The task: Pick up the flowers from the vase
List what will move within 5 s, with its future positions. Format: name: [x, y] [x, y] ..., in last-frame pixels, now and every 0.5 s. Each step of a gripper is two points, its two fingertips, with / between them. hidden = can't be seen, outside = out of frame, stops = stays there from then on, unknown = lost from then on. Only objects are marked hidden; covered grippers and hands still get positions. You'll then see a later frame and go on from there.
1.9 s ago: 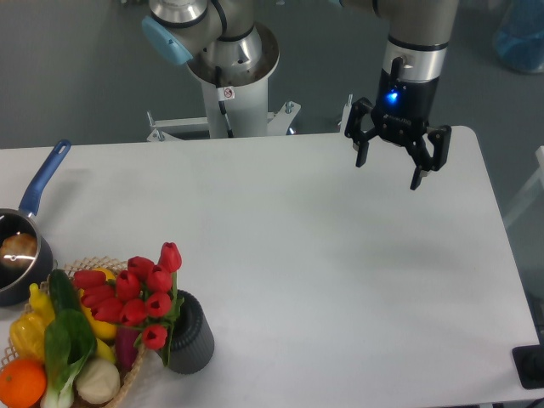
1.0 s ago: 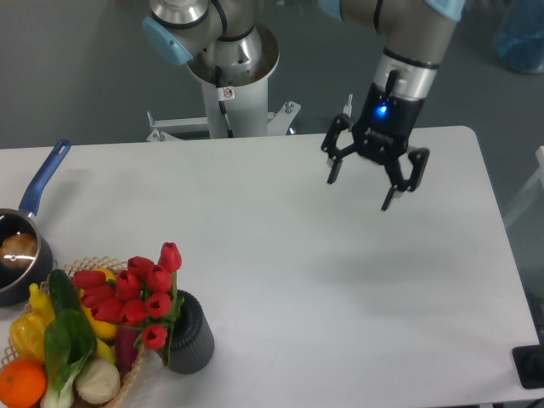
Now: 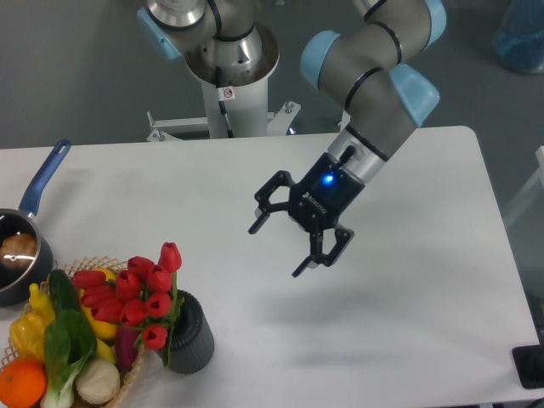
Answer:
gripper: [295, 273]/[255, 234] [262, 281]/[226, 239] [241, 292]/[208, 248] [225, 305]/[194, 260] [223, 310]/[190, 263] [219, 313]/[187, 266] [208, 318]/[179, 270] [195, 318]/[168, 270] [195, 314]/[170, 266] [189, 320]/[164, 271] [180, 324]/[157, 277]

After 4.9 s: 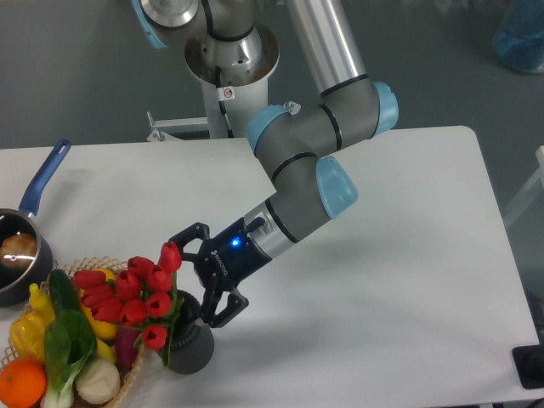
red tulip bouquet: [139, 298] [139, 298] [139, 298] [137, 297] [136, 297] [135, 299] [137, 295] [141, 285] [145, 273] [145, 261] [148, 248]
gripper: [183, 325]/[159, 276] [174, 321]/[156, 283] [172, 320]/[155, 286] [166, 311]/[157, 294] [167, 311]/[158, 294] [161, 308]/[153, 290] [163, 305]/[155, 288] [167, 299]/[158, 282] [171, 289]/[161, 272] [170, 283]/[160, 266] [167, 269]/[156, 251]

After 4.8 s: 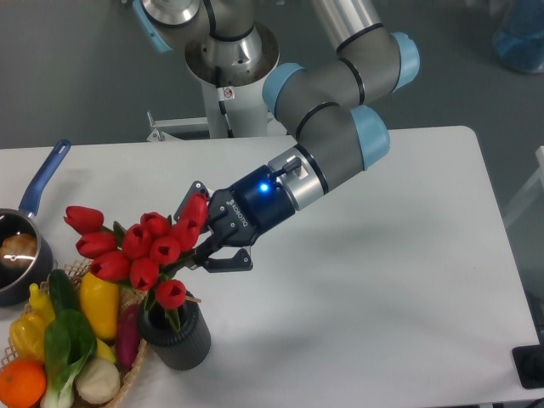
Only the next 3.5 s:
red tulip bouquet: [144, 252] [154, 240] [163, 229] [184, 216] [216, 202] [266, 189] [356, 197] [392, 218]
gripper: [168, 271]/[157, 253] [169, 264]/[159, 247] [178, 251]/[167, 233] [187, 239]/[175, 221] [207, 225]/[194, 207] [270, 208]/[254, 190] [363, 208]/[344, 195] [399, 228]/[379, 218]

